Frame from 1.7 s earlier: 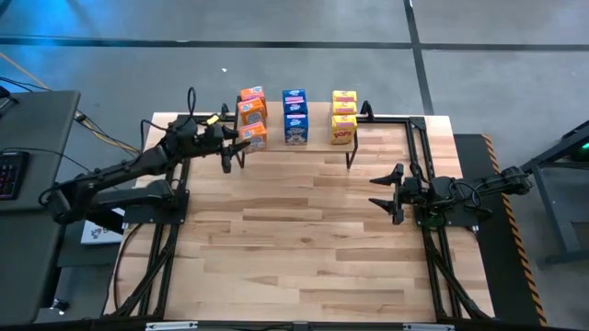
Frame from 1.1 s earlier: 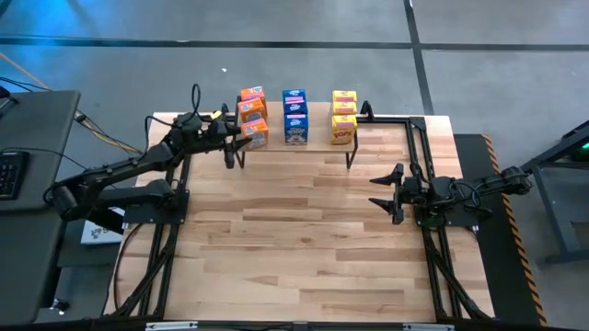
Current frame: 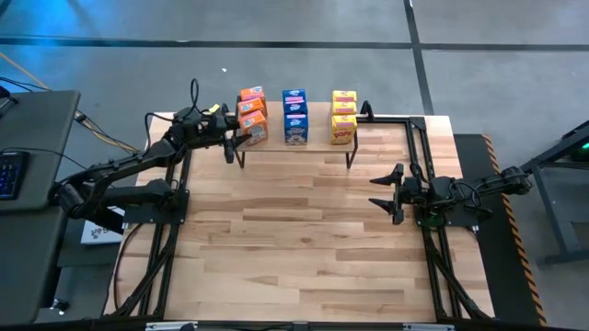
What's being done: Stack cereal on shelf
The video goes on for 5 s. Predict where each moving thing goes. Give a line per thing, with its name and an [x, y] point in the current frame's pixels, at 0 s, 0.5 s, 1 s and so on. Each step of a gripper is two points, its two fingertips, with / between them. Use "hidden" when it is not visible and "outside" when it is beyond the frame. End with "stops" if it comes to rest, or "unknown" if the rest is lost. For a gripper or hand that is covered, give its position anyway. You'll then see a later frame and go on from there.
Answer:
robot's left gripper: [248, 125]/[252, 135] [246, 121]/[252, 134] [246, 126]/[252, 140] [238, 129]/[247, 142] [244, 136]/[252, 150] [250, 143]/[258, 157] [258, 142]/[265, 156] [254, 137]/[263, 151] [253, 138]/[263, 151] [261, 142]/[272, 154] [267, 143]/[276, 151]

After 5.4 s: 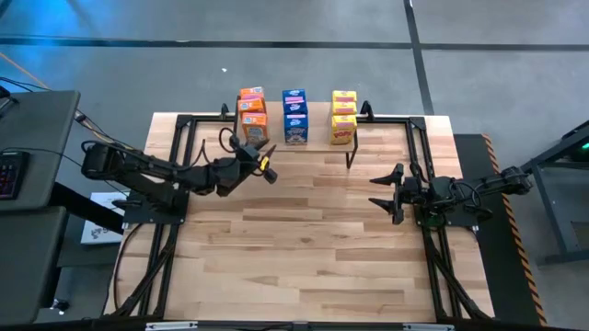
robot's left gripper: [270, 140]/[275, 145] [272, 135]/[277, 139] [270, 130]/[275, 134] [271, 131]/[276, 135] [254, 137]/[260, 141] [238, 137]/[246, 143] [246, 119]/[254, 127] [258, 102]/[264, 111] [268, 103]/[273, 112] [271, 107]/[275, 116] [269, 111]/[273, 120]

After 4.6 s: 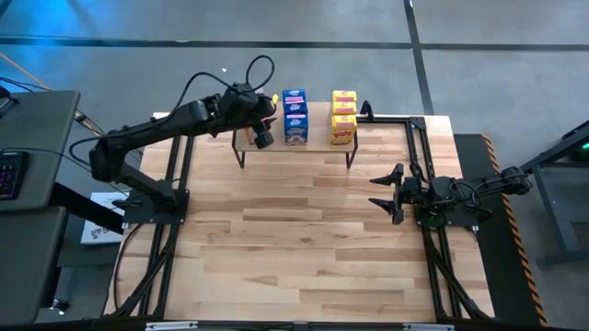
robot's left gripper: [271, 109]/[275, 117] [269, 111]/[272, 120] [266, 113]/[270, 122] [263, 115]/[267, 124] [264, 115]/[268, 124] [262, 114]/[266, 123] [265, 128]/[267, 138] [245, 143]/[247, 153] [230, 164]/[231, 173] [225, 175]/[225, 185] [232, 180]/[232, 189]

